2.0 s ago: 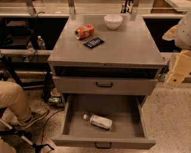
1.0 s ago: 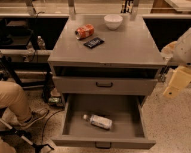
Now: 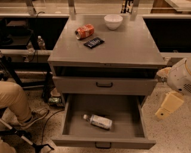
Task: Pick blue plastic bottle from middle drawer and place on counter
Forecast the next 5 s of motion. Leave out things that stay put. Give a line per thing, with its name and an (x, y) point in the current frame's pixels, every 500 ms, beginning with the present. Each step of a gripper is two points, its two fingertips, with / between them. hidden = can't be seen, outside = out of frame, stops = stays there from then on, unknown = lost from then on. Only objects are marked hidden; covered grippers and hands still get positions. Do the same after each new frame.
robot gripper with yellow fingers: (155, 118)/(157, 74) (136, 128)/(143, 87) (121, 134)/(131, 97) (117, 133)/(126, 98) (108, 131)/(118, 100) (102, 128)/(113, 101) (99, 128)/(110, 102) (97, 129)/(107, 103) (94, 131)/(103, 105) (92, 131)/(100, 107) (93, 129)/(99, 111)

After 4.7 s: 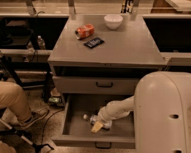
blue-labelled plastic bottle: (98, 122) (98, 122) (100, 121) (102, 120) (104, 118) (111, 113) (116, 111) (119, 109) (125, 105) (131, 98) (140, 84)
robot gripper with yellow fingers: (92, 131)/(100, 107) (93, 128)/(98, 112) (95, 126)/(99, 114) (97, 124)/(101, 113) (99, 122)/(102, 112) (106, 117)/(109, 106) (110, 115)/(113, 103) (114, 114)/(117, 101) (119, 109)/(122, 97) (125, 102)/(129, 90) (133, 89)/(138, 76)

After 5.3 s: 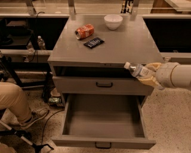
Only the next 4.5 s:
blue-labelled plastic bottle: (147, 76) (149, 66) (147, 60) (144, 52) (137, 47) (132, 44) (130, 45) stops
robot gripper with yellow fingers: (138, 80)/(144, 67) (140, 69)/(147, 56) (138, 62)/(145, 50) (135, 54)/(142, 42) (129, 49)/(136, 38) (125, 46)/(131, 36) (122, 46)/(129, 36) (124, 46)/(131, 35) (128, 46)/(138, 30) (131, 45)/(142, 27)

